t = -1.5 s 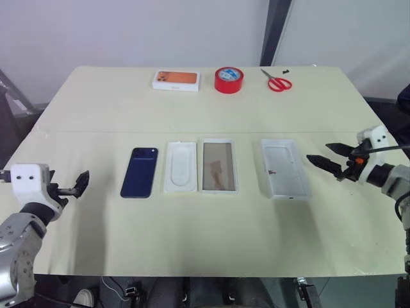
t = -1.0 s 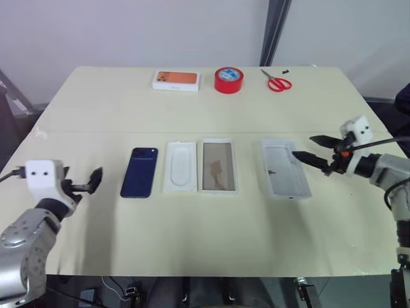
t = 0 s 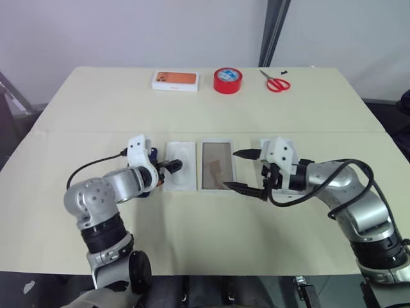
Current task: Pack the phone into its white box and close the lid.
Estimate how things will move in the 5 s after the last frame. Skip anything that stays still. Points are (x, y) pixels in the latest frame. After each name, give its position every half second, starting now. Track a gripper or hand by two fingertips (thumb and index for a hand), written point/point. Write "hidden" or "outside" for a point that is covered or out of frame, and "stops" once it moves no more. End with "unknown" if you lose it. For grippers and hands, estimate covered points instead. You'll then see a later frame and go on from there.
white moulded insert tray: (181, 166) (174, 159) (167, 152) (162, 143) (169, 142) (185, 165) (195, 175) (193, 175) stops
white box base with brown interior: (218, 166) (219, 166) (219, 167) (214, 169) (195, 174) (194, 176) (194, 176) (193, 176) stops
left gripper: (182, 164)/(173, 169) (170, 158)/(164, 163) (158, 153)/(155, 157) (151, 144)/(149, 147) (158, 142)/(156, 145) (174, 161)/(172, 165) (188, 163)/(183, 166) (164, 139)/(159, 144) (136, 171)/(114, 168) (129, 168)/(116, 172) (130, 167)/(121, 173)
right gripper: (223, 184)/(233, 153) (219, 188)/(226, 167) (216, 192)/(220, 181) (208, 198)/(211, 192) (194, 202)/(197, 193) (213, 200)/(217, 175) (213, 194)/(218, 170) (199, 160)/(200, 158) (191, 170)/(192, 168) (174, 161)/(175, 159) (155, 169)/(156, 167)

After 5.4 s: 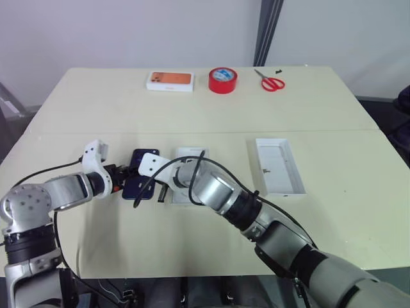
dark blue phone: (141, 174) (142, 173) (141, 170) (143, 169) (156, 165) (190, 172) (192, 173) (195, 175) (200, 176) (214, 177) (241, 186)
white moulded insert tray: (191, 176) (190, 176) (192, 176) (193, 176) (194, 176) (195, 176) (196, 176) (196, 176) (200, 176) (214, 178) (241, 187)
white box base with brown interior: (191, 176) (190, 176) (192, 176) (193, 176) (194, 176) (195, 176) (196, 176) (196, 176) (200, 177) (214, 179) (241, 187)
white box lid with blue phone picture: (280, 167) (279, 167) (278, 167) (278, 167) (280, 167) (282, 167) (282, 167) (282, 167) (285, 169) (289, 171) (290, 171)
left gripper: (140, 167)/(131, 174) (143, 167)/(134, 175) (139, 169)/(134, 174) (136, 168)/(134, 172) (145, 166)/(144, 170) (179, 170)/(177, 174) (179, 167)/(175, 172) (179, 165)/(173, 169) (162, 169)/(159, 171) (191, 173)/(190, 175) (221, 182)/(219, 184)
right gripper: (152, 179)/(153, 176) (154, 180)/(155, 177) (156, 179)/(156, 176) (162, 170)/(163, 167) (187, 155)/(188, 153) (222, 159)/(223, 157) (221, 160)/(222, 158) (220, 161)/(221, 159) (220, 170)/(221, 168) (230, 177)/(231, 175) (258, 187)/(259, 185)

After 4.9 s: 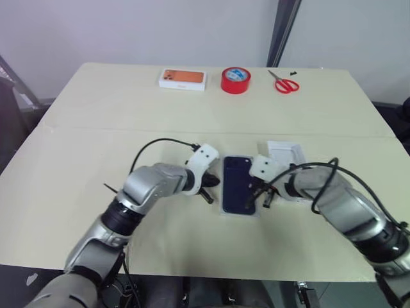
dark blue phone: (239, 185) (248, 190) (252, 193) (257, 193) (264, 193) (267, 194) stops
white moulded insert tray: (239, 186) (249, 191) (252, 193) (257, 193) (265, 194) (268, 194) stops
white box base with brown interior: (239, 186) (249, 191) (252, 193) (257, 193) (265, 194) (268, 194) stops
white box lid with blue phone picture: (290, 171) (289, 170) (289, 169) (287, 167) (289, 167) (291, 168) (291, 168) (292, 168) (295, 167) (298, 167) (273, 162)
left gripper: (220, 181)/(218, 183) (224, 186)/(222, 187) (217, 179)/(215, 181) (214, 174)/(212, 176) (217, 174)/(215, 176) (217, 174)/(215, 176) (217, 174)/(215, 176) (217, 173)/(215, 175) (217, 173)/(216, 175) (218, 174)/(216, 176) (210, 166)/(208, 168)
right gripper: (255, 186)/(256, 184) (271, 192)/(273, 189) (270, 187)/(275, 187) (268, 179)/(274, 181) (275, 177)/(279, 179) (273, 177)/(280, 180) (273, 178)/(280, 181) (277, 178)/(283, 180) (283, 180)/(287, 183) (289, 183)/(292, 185) (267, 181)/(270, 184)

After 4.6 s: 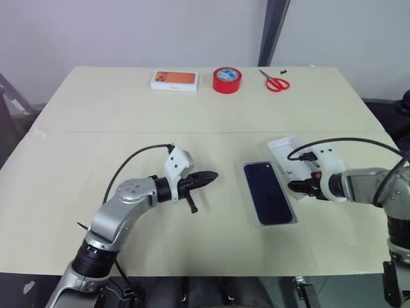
white box lid with blue phone picture: (298, 167) (267, 161) (237, 156) (233, 170) (252, 176) (258, 181) (260, 185) (258, 186) (259, 186) (267, 188) (272, 190)
left gripper: (218, 174)/(217, 176) (208, 164)/(206, 166) (197, 155)/(195, 157) (209, 158)/(208, 160) (245, 170)/(243, 172) (224, 168)/(222, 171) (236, 179)/(234, 181) (251, 187)/(249, 189) (231, 178)/(229, 180) (245, 192)/(244, 193) (250, 193)/(249, 195)
right gripper: (288, 185)/(291, 187) (261, 180)/(265, 183) (235, 176)/(239, 179) (235, 183)/(240, 185) (263, 176)/(271, 175) (281, 170)/(283, 168) (280, 176)/(281, 173) (282, 183)/(284, 180) (284, 184)/(286, 182) (285, 183)/(286, 180) (290, 187)/(291, 184)

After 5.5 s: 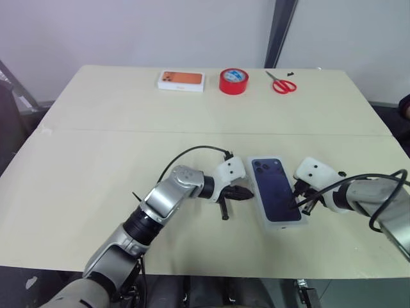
left gripper: (254, 194)/(252, 196) (257, 194)/(255, 196) (255, 189)/(253, 191) (253, 193)/(251, 195) (255, 195)/(253, 196) (256, 194)/(254, 196) (257, 193)/(255, 194) (257, 193)/(256, 194) (262, 171)/(260, 173) (261, 170)/(259, 172) (184, 157)/(182, 159)
right gripper: (294, 190)/(295, 187) (293, 190)/(294, 187) (299, 185)/(300, 182) (294, 184)/(295, 182) (294, 185)/(294, 182) (295, 185)/(295, 183) (299, 187)/(300, 185) (307, 189)/(307, 187) (293, 207)/(293, 205) (290, 212)/(291, 209) (306, 156)/(306, 154)
human hand: outside (398, 140)/(392, 133) (397, 139)/(391, 132) (393, 129)/(387, 125) (384, 119)/(379, 116) (381, 117)/(377, 113) (381, 118)/(377, 113) (381, 118)/(377, 114) (383, 119)/(378, 114) (396, 131)/(389, 127) (402, 122)/(396, 119)

